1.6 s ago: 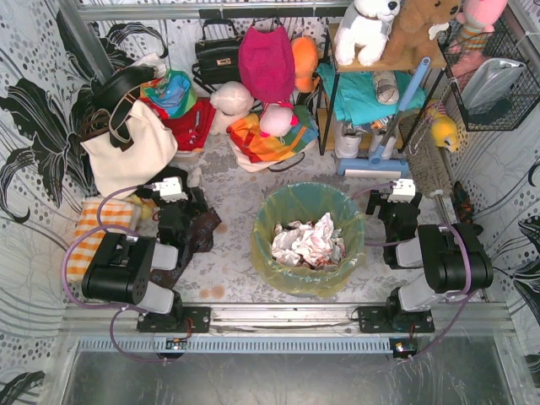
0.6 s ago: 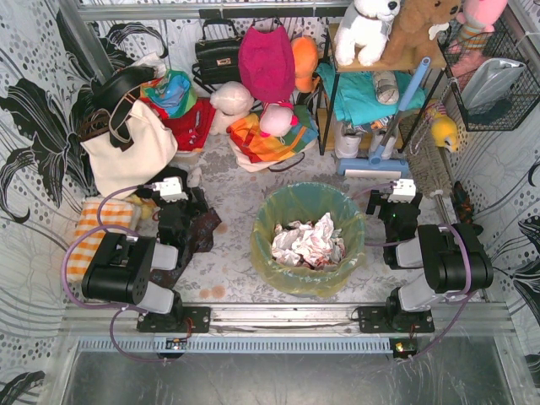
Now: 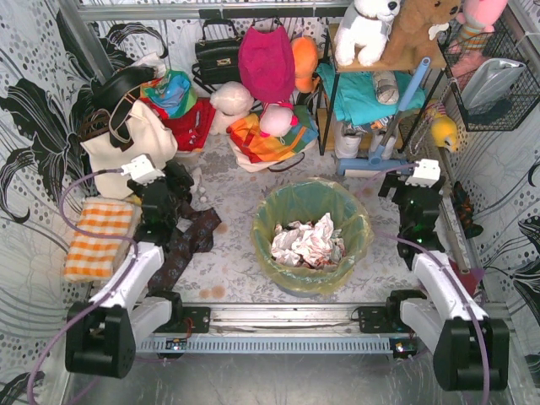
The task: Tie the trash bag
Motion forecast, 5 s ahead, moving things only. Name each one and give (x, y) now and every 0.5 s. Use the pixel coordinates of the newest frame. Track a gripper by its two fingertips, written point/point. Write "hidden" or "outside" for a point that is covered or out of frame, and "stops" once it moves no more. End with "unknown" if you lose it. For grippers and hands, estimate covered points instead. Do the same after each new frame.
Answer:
yellow trash bag with crumpled paper: (312, 235) (311, 236) (311, 237) (310, 238) (310, 238) (310, 238) (310, 238) (310, 238) (309, 237) (306, 235) (301, 234)
robot's left gripper: (154, 176)/(181, 163) (154, 189)/(180, 173) (165, 192)/(192, 179) (207, 194)/(235, 187) (228, 199)/(257, 196) (243, 202)/(266, 201) (249, 209)/(268, 210) (248, 210)/(267, 211) (253, 212)/(267, 213) (253, 217)/(261, 218) (255, 215)/(255, 215)
robot's right gripper: (388, 173)/(419, 177) (395, 168)/(429, 175) (385, 173)/(417, 180) (377, 190)/(401, 195) (375, 197)/(393, 203) (373, 206)/(385, 211) (369, 219)/(378, 223) (368, 218)/(378, 221) (348, 225)/(358, 225) (352, 224)/(361, 224) (350, 222)/(351, 222)

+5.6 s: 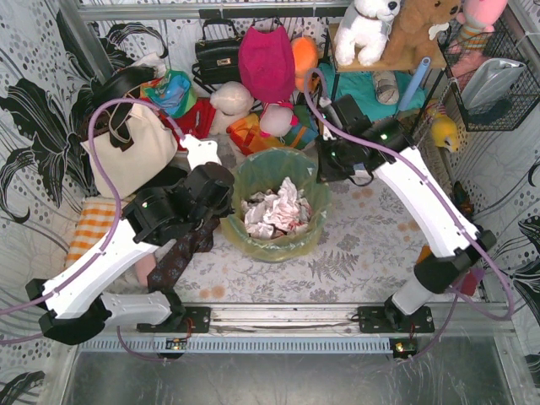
robot's left gripper: (230, 199)/(230, 199) (223, 200)/(223, 200) (226, 202)/(242, 201) (201, 198)/(221, 195) (210, 234)/(227, 229) (218, 231)/(234, 225) (228, 232)/(241, 227) (230, 233)/(242, 228) (234, 238)/(242, 235) (230, 234)/(242, 230) (233, 230)/(242, 228)
robot's right gripper: (319, 179)/(319, 179) (305, 168)/(305, 168) (297, 153)/(314, 151) (316, 146)/(338, 144) (328, 164)/(350, 163) (338, 167)/(360, 166) (339, 172)/(361, 172) (341, 176)/(364, 176) (344, 179)/(367, 179) (345, 195)/(368, 197) (347, 207)/(369, 210)

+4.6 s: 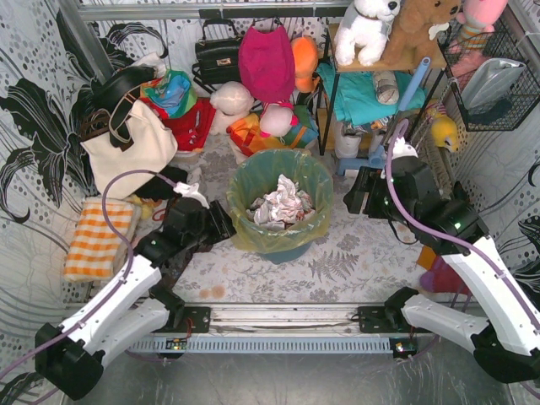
robot's left gripper: (230, 231)/(242, 227) (234, 229)/(241, 228) (238, 224)/(238, 224) (238, 224)/(238, 224) (238, 225)/(238, 225) (238, 224)/(238, 224) (237, 225)/(237, 225) (232, 222)/(232, 222) (228, 220)/(228, 220) (226, 212)/(226, 212) (232, 229)/(232, 229)
robot's right gripper: (345, 199)/(367, 200) (347, 209)/(368, 212) (336, 219)/(354, 224) (328, 214)/(339, 220) (324, 215)/(332, 220) (322, 218)/(327, 221) (325, 217)/(325, 217) (331, 211)/(331, 211) (337, 207)/(337, 207) (339, 198)/(339, 198) (330, 217)/(340, 222)

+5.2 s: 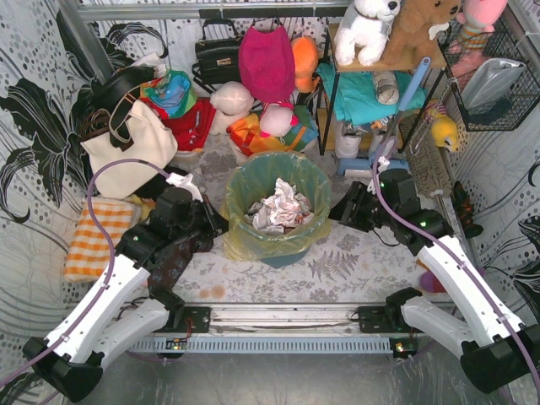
robot's left gripper: (233, 226)/(233, 226) (233, 225)/(233, 225) (234, 225)/(234, 225) (232, 223)/(232, 223) (228, 213)/(228, 213) (227, 205)/(227, 205) (227, 200)/(227, 200) (230, 197)/(230, 197) (234, 204)/(234, 204) (236, 207)/(236, 207) (238, 209)/(238, 209)
robot's right gripper: (327, 215)/(337, 219) (322, 220)/(330, 224) (319, 226)/(320, 227) (324, 221)/(324, 221) (328, 206)/(328, 206) (330, 196)/(330, 196) (335, 194)/(335, 194) (337, 188)/(337, 188) (331, 211)/(339, 214) (324, 223)/(328, 225) (321, 225)/(321, 225)

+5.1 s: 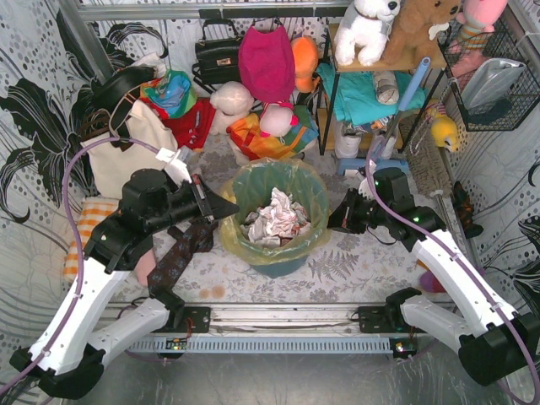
yellow trash bag with crumpled paper: (275, 211) (275, 211) (277, 209) (281, 208) (280, 208) (281, 210) (281, 208) (282, 206) (279, 204) (274, 200) (269, 197)
teal trash bin: (276, 219) (275, 219) (275, 220) (281, 221) (281, 221) (287, 223) (287, 223) (288, 224) (284, 223) (279, 221) (274, 220)
robot's left gripper: (239, 209)/(239, 209) (257, 196)/(257, 196) (266, 179)/(266, 179) (266, 179)/(266, 179) (265, 180)/(265, 180) (267, 173)/(267, 173) (263, 160)/(263, 160) (259, 154)/(259, 154) (263, 149)/(263, 149) (256, 133)/(256, 133) (237, 128)/(237, 128)
robot's right gripper: (321, 224)/(321, 224) (321, 220)/(321, 220) (322, 214)/(322, 214) (331, 193)/(331, 193) (324, 181)/(324, 181) (318, 166)/(318, 166) (317, 152)/(317, 152) (317, 148)/(317, 148) (317, 150)/(317, 150) (318, 142)/(318, 142) (311, 130)/(311, 130)

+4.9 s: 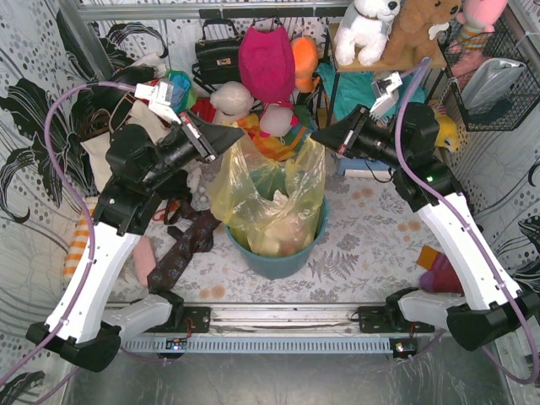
yellow trash bag with crumpled paper: (269, 197) (268, 197) (266, 196) (266, 193) (265, 190) (265, 187) (268, 190) (271, 181) (269, 187) (269, 183) (268, 178)
robot's left gripper: (239, 128)/(239, 128) (237, 135)/(237, 135) (242, 139)/(242, 139) (240, 117)/(240, 117) (225, 136)/(225, 136) (187, 120)/(187, 120) (213, 135)/(213, 135) (215, 128)/(215, 128) (223, 115)/(223, 115) (229, 121)/(229, 121) (234, 106)/(234, 106)
robot's right gripper: (312, 133)/(312, 133) (307, 127)/(307, 127) (303, 135)/(303, 135) (306, 124)/(306, 124) (318, 136)/(318, 136) (338, 98)/(338, 98) (329, 129)/(329, 129) (329, 100)/(329, 100) (318, 99)/(318, 99) (303, 113)/(303, 113) (302, 93)/(302, 93)

